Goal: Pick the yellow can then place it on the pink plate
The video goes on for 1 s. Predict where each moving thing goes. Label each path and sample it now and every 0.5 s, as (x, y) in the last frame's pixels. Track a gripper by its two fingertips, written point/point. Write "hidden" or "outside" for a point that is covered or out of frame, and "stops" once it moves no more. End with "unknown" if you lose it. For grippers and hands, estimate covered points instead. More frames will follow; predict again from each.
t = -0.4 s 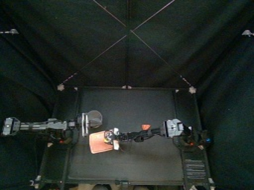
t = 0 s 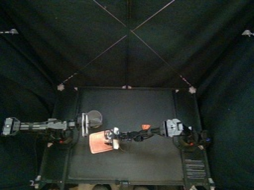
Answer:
right gripper: (104, 144)/(104, 136) (106, 142)/(106, 135) (123, 135)/(123, 127)

